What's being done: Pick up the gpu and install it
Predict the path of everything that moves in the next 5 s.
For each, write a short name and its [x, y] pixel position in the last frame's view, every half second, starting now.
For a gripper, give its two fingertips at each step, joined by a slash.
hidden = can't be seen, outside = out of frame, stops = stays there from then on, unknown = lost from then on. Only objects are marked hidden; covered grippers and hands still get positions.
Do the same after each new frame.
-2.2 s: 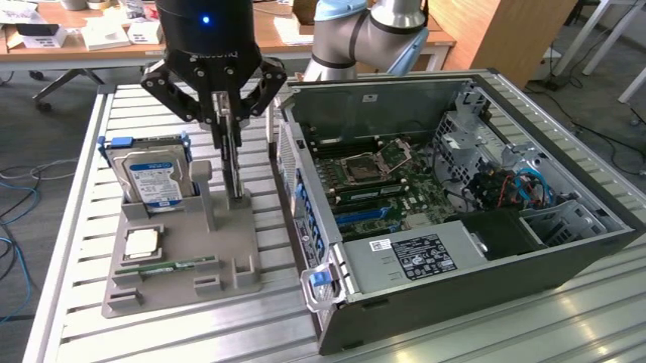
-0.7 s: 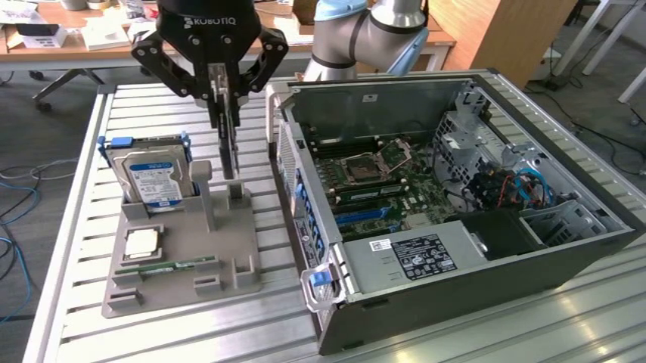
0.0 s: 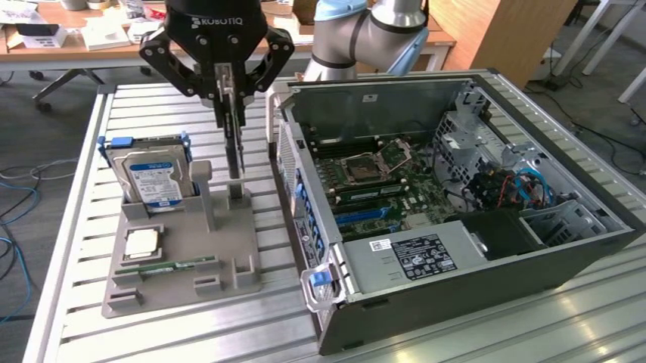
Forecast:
graphics card with black fan: [231, 124] [237, 123] [242, 123] [247, 123] [253, 122] [259, 122] [264, 121] [269, 121] [274, 120] [280, 120] [285, 120]
gripper: [239, 124]/[224, 125] [244, 123]/[229, 124] [250, 122]/[234, 124] [255, 122]/[240, 123] [261, 121]/[246, 123] [266, 121]/[251, 122] [271, 120]/[257, 121] [276, 120]/[261, 121] [281, 119]/[266, 120] [285, 119]/[271, 120] [289, 118]/[275, 120]

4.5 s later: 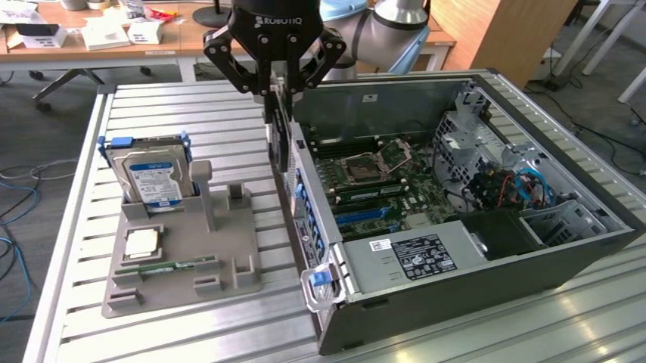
graphics card with black fan: [280, 120] [285, 120] [290, 120] [295, 119] [300, 119] [304, 119] [308, 118] [312, 118] [318, 118] [326, 117] [333, 116]
gripper: [285, 119]/[271, 120] [289, 118]/[275, 120] [294, 118]/[280, 119] [298, 117]/[284, 119] [302, 117]/[288, 118] [306, 117]/[292, 118] [310, 116]/[296, 117] [314, 116]/[300, 117] [318, 115]/[305, 116] [326, 114]/[312, 116] [333, 114]/[320, 115]

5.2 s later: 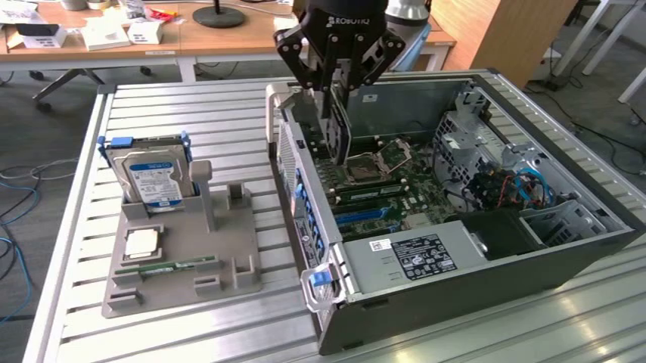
graphics card with black fan: [337, 116] [347, 115] [357, 114] [366, 113] [376, 112] [385, 112] [394, 111] [401, 110] [407, 110] [413, 110] [419, 109]
gripper: [337, 113]/[324, 114] [346, 112]/[333, 113] [356, 111]/[343, 112] [366, 110]/[353, 111] [375, 109]/[362, 111] [383, 109]/[371, 110] [392, 108]/[380, 109] [399, 107]/[387, 108] [406, 106]/[394, 107] [412, 106]/[401, 107] [419, 105]/[408, 106]

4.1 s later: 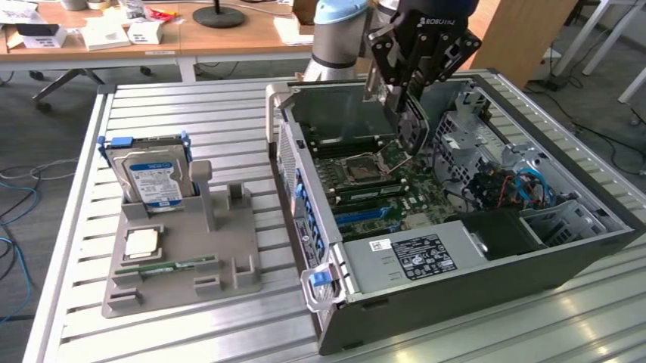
graphics card with black fan: [409, 110] [414, 110] [420, 109] [425, 109] [431, 109] [435, 109] [439, 108] [444, 107] [449, 107] stops
gripper: [407, 106]/[395, 107] [414, 105]/[402, 106] [421, 105]/[409, 106] [427, 104]/[415, 105] [433, 103]/[422, 104] [433, 103]/[422, 104] [439, 103]/[428, 104] [447, 102]/[436, 103] [454, 102]/[443, 103] stops

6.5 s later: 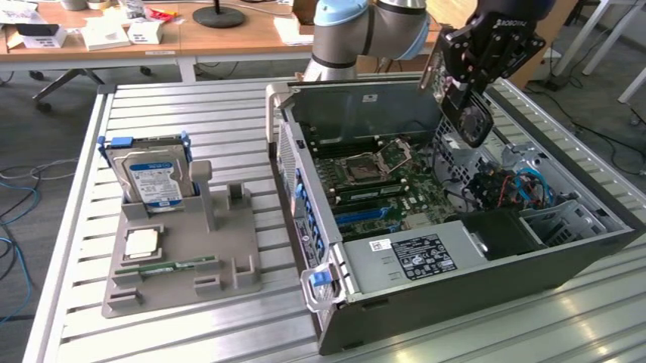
graphics card with black fan: [463, 106] [468, 106] [473, 106] [477, 105] [479, 105] stops
gripper: [468, 100]/[458, 101] [473, 100]/[463, 101] [479, 99]/[469, 100] [484, 99]/[473, 100] [488, 99]/[477, 99] stops

